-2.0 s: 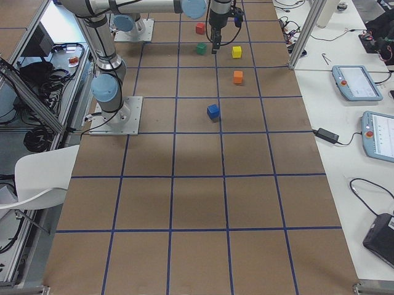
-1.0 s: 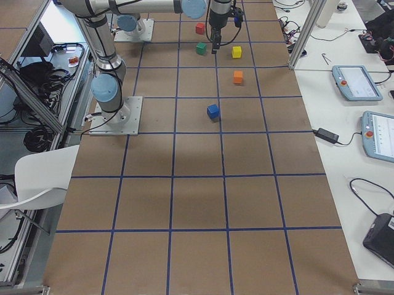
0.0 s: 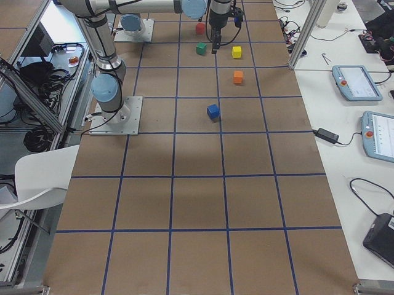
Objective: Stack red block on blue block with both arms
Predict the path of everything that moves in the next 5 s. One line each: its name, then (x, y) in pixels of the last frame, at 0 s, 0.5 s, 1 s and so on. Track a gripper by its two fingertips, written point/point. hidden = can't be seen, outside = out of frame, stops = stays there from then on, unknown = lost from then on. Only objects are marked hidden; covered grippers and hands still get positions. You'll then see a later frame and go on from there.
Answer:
red block: (200, 28) (200, 28) (200, 28) (202, 27) hidden hidden hidden (220, 58) (220, 60) (220, 63) (220, 65)
robot's left gripper: (204, 14)/(200, 21) (203, 21)/(198, 27) (202, 26)/(197, 31) (204, 26)/(201, 30) (210, 27)/(208, 31) (215, 38)/(215, 43) (219, 53)/(219, 58) (219, 61)/(219, 66) (219, 58)/(219, 65) (222, 31)/(221, 39) outside/(217, 6)
robot's right gripper: (213, 40)/(214, 53) (213, 40)/(214, 53) (212, 41)/(213, 54) (212, 41)/(213, 54) (212, 41)/(213, 54) (212, 41)/(213, 54) (212, 44)/(213, 57) (212, 46)/(214, 58) (216, 47)/(218, 59) (220, 51)/(222, 63) (227, 50)/(229, 63)

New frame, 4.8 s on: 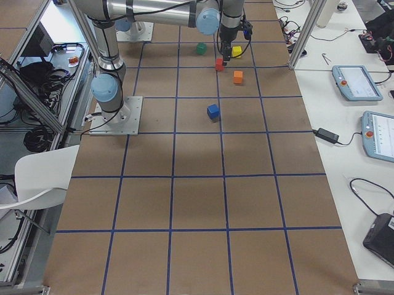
red block: (220, 65) (220, 65) (220, 65) (220, 65) (220, 65) (220, 63) (222, 60) (224, 57) (224, 61) (223, 72) (219, 90)
robot's left gripper: (223, 11)/(221, 18) outside outside stops
robot's right gripper: (222, 53)/(224, 65) (233, 47)/(235, 60) (232, 48)/(232, 60) (227, 53)/(228, 64) (222, 56)/(223, 67) (221, 57)/(221, 68) (219, 61)/(219, 68) (223, 55)/(223, 62) (227, 59)/(228, 66) (221, 79)/(223, 87) (218, 93)/(221, 100)

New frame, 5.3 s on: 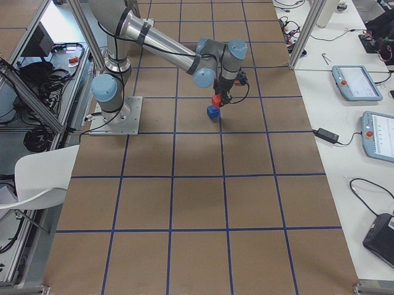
robot's right gripper: (216, 99)/(221, 106) (215, 101)/(220, 108) (213, 102)/(217, 109) (213, 102)/(217, 109) (213, 102)/(217, 110) (213, 98)/(220, 110) (218, 85)/(224, 98) (217, 62)/(220, 74) (215, 50)/(216, 62) (213, 40)/(213, 52) (214, 41)/(213, 54)

